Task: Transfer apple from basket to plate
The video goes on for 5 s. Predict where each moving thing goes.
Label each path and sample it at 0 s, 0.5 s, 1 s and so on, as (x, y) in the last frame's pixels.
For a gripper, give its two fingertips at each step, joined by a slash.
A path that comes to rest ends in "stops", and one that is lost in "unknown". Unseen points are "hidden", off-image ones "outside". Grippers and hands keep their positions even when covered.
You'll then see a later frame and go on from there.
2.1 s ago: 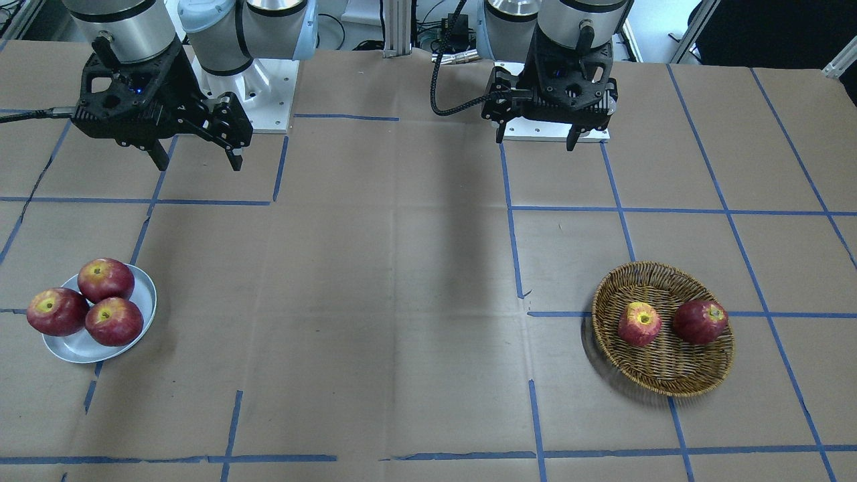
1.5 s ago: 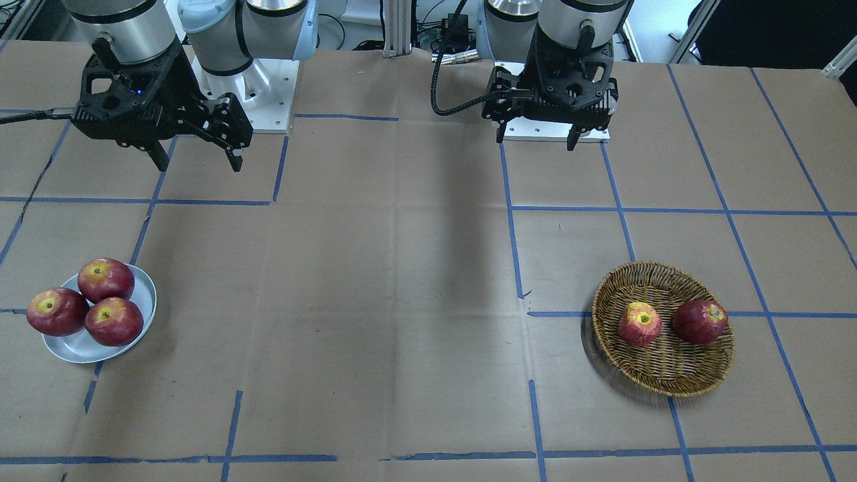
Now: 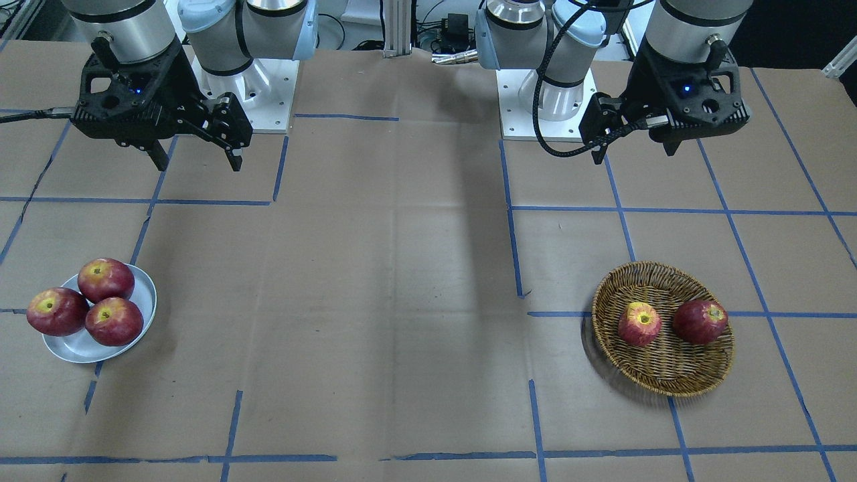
red-yellow apple: (640, 323) (640, 323) (640, 323) (640, 323) (640, 323) (640, 323) (640, 323) (639, 323) (573, 317) (530, 313) hidden
robot's left gripper: (663, 153)/(598, 160) (664, 199)/(600, 198) (679, 259)/(618, 251) (681, 299)/(624, 288) (673, 324)/(621, 311) (665, 336)/(616, 322) (653, 334)/(612, 322) (653, 333)/(625, 326) (615, 322)/(585, 318) (508, 314)/(479, 313) (412, 313)/(385, 313)

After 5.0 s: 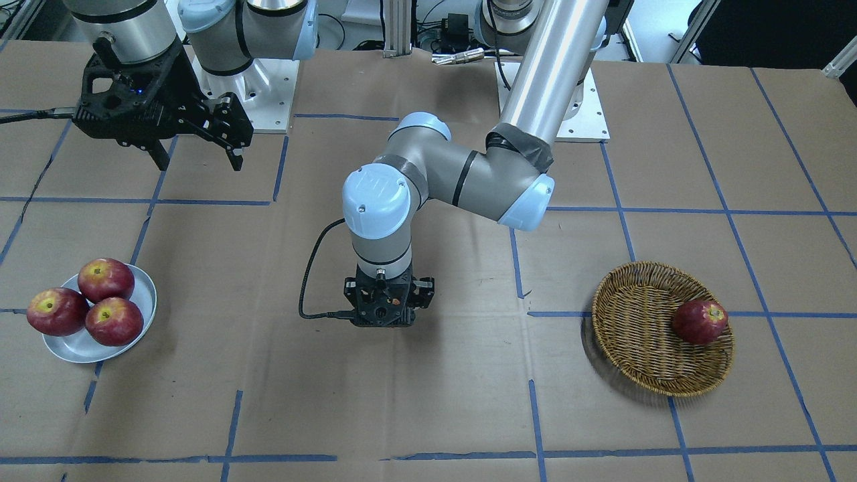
robot's left gripper: (410, 313)/(383, 313) (399, 311)/(373, 310) (401, 313)/(368, 312) (410, 310)/(360, 308) (453, 285)/(397, 281) (538, 212)/(476, 206) (597, 158)/(534, 153) (603, 145)/(539, 140) (604, 138)/(540, 133) (610, 140)/(546, 136) (613, 142)/(549, 139)
robot's right gripper: (237, 167)/(169, 166) (236, 167)/(169, 166) (236, 167)/(169, 166) (236, 167)/(169, 166) (236, 166)/(169, 165) (235, 166)/(168, 165) (243, 170)/(176, 168) (335, 211)/(270, 208) (394, 271)/(336, 269) (403, 300)/(351, 298) (411, 310)/(362, 309)

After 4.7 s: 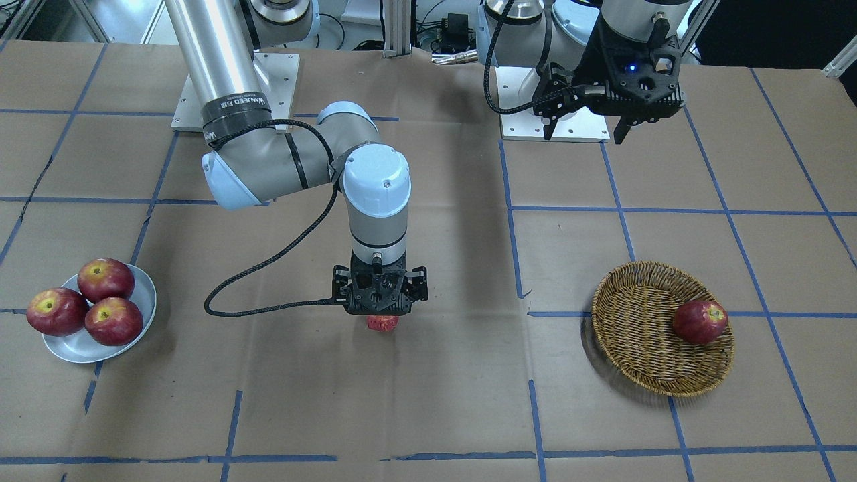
red-yellow apple: (382, 309) (377, 309) (373, 309) (287, 297) (182, 283) (137, 287) (92, 292) (62, 294) (66, 294) stops
robot's right gripper: (405, 306)/(355, 305) (410, 309)/(364, 309) (392, 311)/(363, 310) (329, 297)/(299, 294) (202, 282)/(169, 279) (109, 275)/(76, 276) (86, 289)/(55, 292) (92, 293)/(61, 296) (96, 291)/(66, 294) (94, 288)/(41, 292) (86, 256)/(21, 261)

